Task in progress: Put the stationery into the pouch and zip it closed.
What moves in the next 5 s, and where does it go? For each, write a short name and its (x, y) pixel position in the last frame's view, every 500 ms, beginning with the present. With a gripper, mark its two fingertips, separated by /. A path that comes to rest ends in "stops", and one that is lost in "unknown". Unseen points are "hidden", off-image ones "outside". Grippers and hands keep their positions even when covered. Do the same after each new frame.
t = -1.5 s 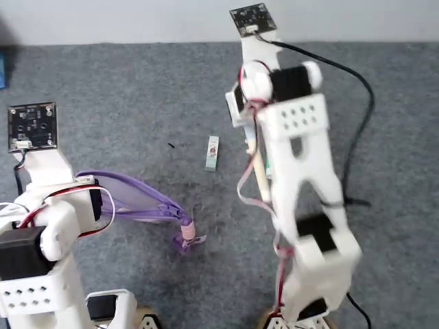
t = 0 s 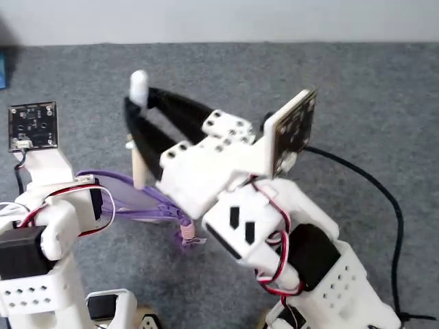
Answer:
cream pen: (139, 130) (134, 154) (130, 177) (118, 191) (105, 202) (100, 206) stops
green and white glue stick: hidden hidden (272, 156) (272, 156) (272, 156) hidden hidden (272, 155) (270, 152) (268, 150) (269, 147)
right gripper: (128, 100)/(150, 90) (123, 130)/(148, 113) (118, 159)/(146, 135) (127, 156)/(149, 137) (141, 144)/(153, 134) (195, 144)/(209, 138) (261, 147)/(281, 144) (262, 137)/(285, 136) (261, 135)/(279, 134) (260, 134)/(274, 133) (260, 130)/(273, 129)

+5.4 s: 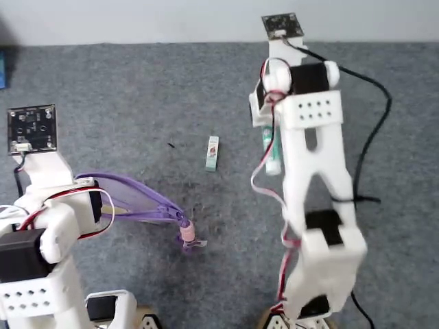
green and white glue stick: (271, 145) (260, 184) (200, 169) (190, 174) (184, 183) (160, 186) (140, 190) (134, 198) (130, 205) stops
right gripper: (261, 125)/(276, 123) (246, 153)/(267, 150) (183, 134)/(208, 126) (172, 146)/(195, 132) (165, 164)/(185, 145) (141, 173)/(158, 154) (128, 175)/(143, 157) (163, 148)/(174, 137) (192, 128)/(201, 122) (197, 137)/(212, 131) (203, 145)/(224, 141)

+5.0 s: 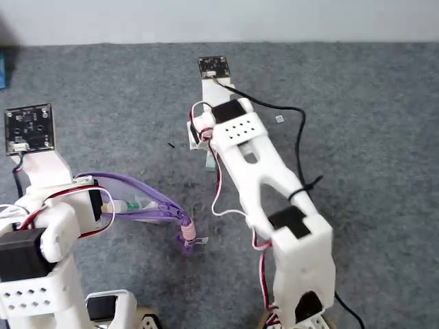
small mint-green eraser: (212, 154) (211, 154) (217, 154) (212, 150) (209, 154) (220, 186) (187, 186) (130, 173) (129, 184) hidden (141, 204)
right gripper: (203, 145)/(224, 141) (204, 145)/(221, 142) (211, 144)/(224, 142) (204, 137)/(217, 135) (197, 138)/(213, 134) (204, 163)/(224, 156) (175, 167)/(194, 156) (113, 169)/(130, 152) (111, 179)/(124, 162) (128, 186)/(150, 161) (160, 210)/(184, 181)

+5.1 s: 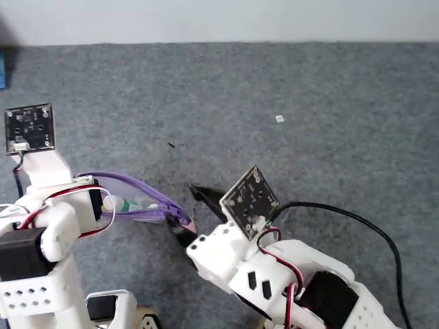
purple-trimmed mesh zipper pouch: (128, 201) (128, 201) (128, 201) (134, 193) (146, 181) (157, 168) (159, 164) (155, 164) (152, 167) (149, 171) (148, 170)
cream pen: (102, 208) (102, 208) (102, 208) (112, 195) (129, 173) (147, 151) hidden hidden hidden hidden hidden
green and white glue stick: (126, 205) (126, 205) (126, 205) (134, 196) (147, 182) (160, 168) hidden hidden hidden (156, 177) (156, 178)
left gripper: (80, 195)/(86, 194) (80, 195)/(86, 194) (80, 195)/(86, 194) (90, 178)/(96, 179) (106, 150)/(113, 153) (122, 122)/(130, 128) (127, 115)/(144, 123) (124, 123)/(157, 131) (116, 139)/(153, 148) (107, 157)/(146, 166) (107, 172)/(145, 182)
right gripper: (167, 216)/(191, 186) (174, 232)/(198, 210) (174, 230)/(192, 215) (172, 226)/(186, 214) (166, 223)/(179, 210) (161, 220)/(172, 206) (164, 203)/(175, 191) (173, 177)/(183, 167) (172, 162)/(183, 153) (169, 151)/(180, 142) (170, 141)/(181, 133)

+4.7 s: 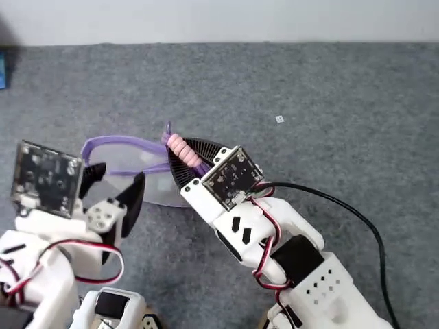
purple-trimmed mesh zipper pouch: (148, 173) (148, 169) (157, 161) (173, 151) (216, 147) (213, 144) (213, 144) (214, 144) (215, 142) (212, 141) (203, 148)
cream pen: hidden hidden hidden (170, 137) (224, 144) (219, 142) (219, 142) (220, 142) (220, 139) (219, 137) hidden
green and white glue stick: (156, 177) (156, 178) (164, 172) (178, 161) hidden hidden hidden hidden hidden hidden hidden
left gripper: (104, 164)/(143, 173) (110, 178)/(147, 187) (118, 163)/(147, 170) (128, 131)/(146, 132) (155, 106)/(169, 108) (123, 115)/(147, 119) (143, 130)/(180, 145) (167, 141)/(210, 164) (188, 138)/(216, 154) (199, 135)/(212, 143) (198, 135)/(207, 140)
right gripper: (167, 147)/(178, 138) (171, 138)/(182, 129) (179, 147)/(189, 138) (189, 168)/(198, 159) (204, 167)/(215, 159) (210, 158)/(222, 150) (210, 158)/(222, 150) (215, 156)/(228, 148) (221, 153)/(233, 145) (231, 140)/(242, 132) (252, 106)/(262, 100)

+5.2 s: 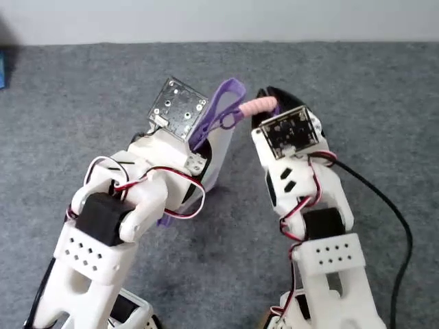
purple-trimmed mesh zipper pouch: (199, 152) (178, 182) (174, 186) (178, 168) (155, 151) (159, 151) (171, 160) (195, 151) (185, 146) (151, 162) (118, 199)
cream pen: hidden hidden hidden hidden (159, 156) (163, 158) (169, 164) hidden (190, 157) (165, 168) (139, 193)
green and white glue stick: hidden hidden hidden hidden (158, 199) (159, 195) (163, 199) hidden (187, 180) (178, 188) (138, 204)
small mint-green eraser: hidden hidden hidden hidden (155, 219) (150, 219) (154, 219) hidden hidden hidden (123, 206)
left gripper: (198, 135)/(207, 140) (194, 135)/(206, 142) (191, 130)/(205, 135) (185, 119)/(200, 124) (130, 104)/(149, 105) (128, 104)/(147, 105) (155, 109)/(171, 111) (189, 113)/(208, 117) (159, 119)/(201, 128) (115, 134)/(159, 136) (92, 166)/(130, 163)
right gripper: (261, 90)/(270, 87) (272, 74)/(279, 71) (274, 74)/(282, 71) (289, 77)/(298, 75) (317, 107)/(324, 105) (325, 108)/(332, 106) (337, 115)/(343, 113) (337, 146)/(344, 145) (333, 176)/(339, 175) (330, 198)/(336, 197) (332, 212)/(338, 211)

